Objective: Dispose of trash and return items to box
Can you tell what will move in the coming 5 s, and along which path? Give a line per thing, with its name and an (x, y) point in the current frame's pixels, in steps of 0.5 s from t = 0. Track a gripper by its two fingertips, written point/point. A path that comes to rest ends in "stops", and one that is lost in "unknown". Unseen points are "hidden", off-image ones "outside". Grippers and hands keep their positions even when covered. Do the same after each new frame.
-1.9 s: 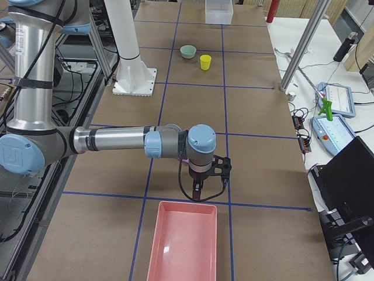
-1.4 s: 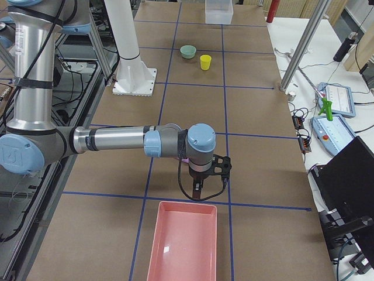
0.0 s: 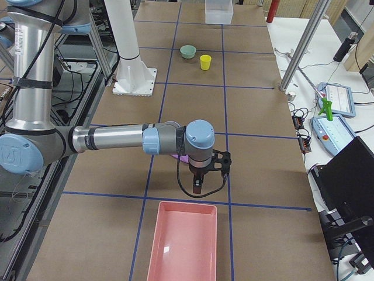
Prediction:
pale green bowl: (188, 52) (188, 52) (188, 52) (188, 52) (188, 52) (188, 51) (188, 48) (187, 45) (193, 34) (210, 12) (218, 1)
robot's left gripper: outside outside (213, 11)/(216, 15) (199, 32)/(203, 36) (190, 42)/(193, 47) (186, 47)/(189, 52) (186, 50)/(187, 54) (185, 50)/(185, 50) (190, 34)/(191, 34) (208, 12)/(208, 12) outside
robot's right gripper: (201, 170)/(198, 191) (201, 169)/(199, 190) (202, 169)/(199, 189) (203, 168)/(200, 188) (203, 168)/(201, 188) (203, 168)/(200, 188) (203, 168)/(200, 188) (204, 167)/(201, 188) (204, 167)/(201, 187) (204, 167)/(201, 187) (206, 163)/(203, 183)

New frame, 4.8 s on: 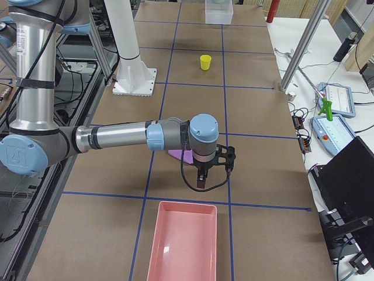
robot's left gripper: (212, 3)/(212, 3) outside outside outside outside outside/(216, 1) outside outside (221, 10)/(224, 14) (212, 34)/(217, 39) (208, 42)/(212, 47)
robot's right gripper: (205, 165)/(202, 186) (207, 159)/(204, 179) (207, 157)/(204, 176) (207, 155)/(204, 175) (207, 155)/(204, 175) (207, 155)/(204, 175) (207, 155)/(204, 175) (207, 155)/(204, 174) (206, 154)/(203, 173) (205, 148)/(203, 167) (199, 139)/(198, 155)

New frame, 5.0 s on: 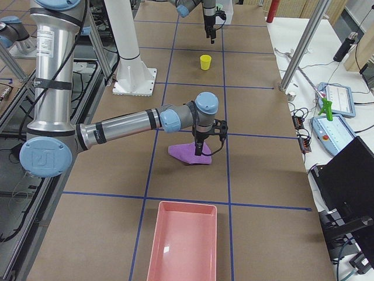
yellow cup: (206, 62) (206, 62) (206, 62) (206, 62) (206, 62) (206, 62) (206, 62) (206, 62) (206, 62) (207, 61) (217, 44)
purple cloth: (191, 153) (191, 153) (191, 153) (191, 152) (193, 151) (198, 150) (205, 149) (208, 156) (205, 176) (196, 206) (193, 226)
robot's left gripper: (208, 42)/(212, 47) (208, 42)/(212, 47) (208, 42)/(212, 47) (208, 42)/(212, 47) (208, 42)/(212, 48) (207, 47)/(211, 52) (203, 51)/(207, 57) (203, 56)/(206, 61) (205, 61)/(207, 62) (206, 60)/(206, 60) (215, 47)/(215, 47)
robot's right gripper: (199, 139)/(197, 155) (197, 147)/(197, 163) (196, 152)/(197, 167) (195, 155)/(196, 165) (198, 154)/(198, 154) (204, 145)/(204, 146) (209, 139)/(209, 140) (213, 145)/(213, 145) (209, 169)/(209, 170) (199, 197)/(199, 198) (185, 223)/(185, 223)

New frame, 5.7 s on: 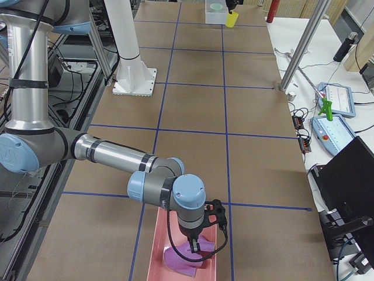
yellow cup: (231, 19) hidden hidden hidden (219, 2) (219, 8) (218, 10) stops
robot's left gripper: (231, 15)/(231, 15) outside outside outside (218, 1)/(218, 1) (217, 10)/(217, 10) (216, 11)/(216, 11) (215, 12)/(216, 12) (215, 9)/(218, 13) (219, 4)/(221, 8) outside
robot's right gripper: (194, 237)/(196, 245) (200, 203)/(204, 227) (206, 171)/(208, 193) (206, 154)/(207, 174) (206, 152)/(206, 172) (206, 152)/(206, 172) (206, 152)/(206, 171) (206, 151)/(206, 171) (206, 151)/(206, 171) (205, 151)/(206, 171) (203, 157)/(202, 177)

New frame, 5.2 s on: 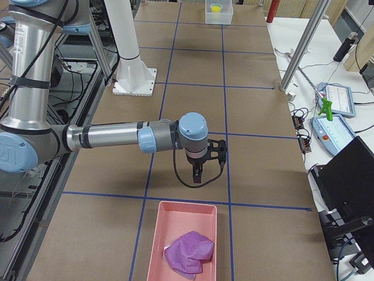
robot's left gripper: outside outside outside stops
robot's right gripper: (199, 161)/(198, 182) (192, 169)/(189, 189) (190, 170)/(186, 190) (191, 170)/(187, 190) (191, 170)/(187, 190) (192, 168)/(189, 188) (195, 166)/(192, 186) (191, 185)/(189, 206) (183, 223)/(180, 247) (185, 242)/(181, 268) (194, 235)/(192, 260)

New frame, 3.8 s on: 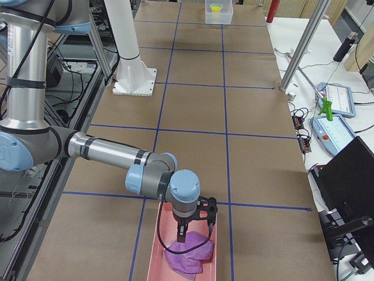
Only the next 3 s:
robot's right gripper: (186, 211)/(183, 235) (182, 239)/(178, 264) (190, 240)/(187, 265) (201, 219)/(198, 244) (202, 175)/(199, 197) (202, 163)/(198, 184) (200, 166)/(197, 187)

